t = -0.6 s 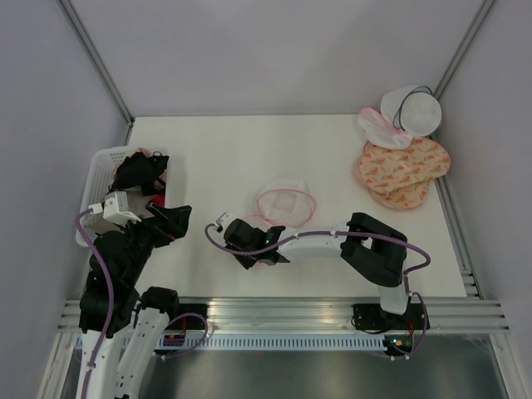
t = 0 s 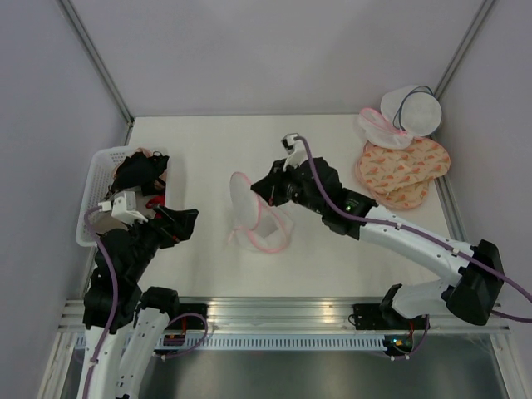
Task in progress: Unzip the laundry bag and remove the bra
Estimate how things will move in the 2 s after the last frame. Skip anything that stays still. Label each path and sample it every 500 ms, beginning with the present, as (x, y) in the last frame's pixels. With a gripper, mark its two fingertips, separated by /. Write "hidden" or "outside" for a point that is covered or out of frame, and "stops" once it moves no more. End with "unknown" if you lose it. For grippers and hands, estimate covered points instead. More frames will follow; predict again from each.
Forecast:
white mesh laundry bag with pink trim: (259, 218) (260, 219) (259, 228) stops
robot's left gripper: (173, 216)/(196, 209) (190, 224)/(210, 218) (194, 222)/(213, 216) (203, 223)/(221, 222) (205, 220)/(223, 219)
robot's right gripper: (254, 186)/(254, 186) (287, 209)/(287, 209) (285, 228)/(303, 230) (289, 219)/(311, 217) (302, 226)/(326, 223)

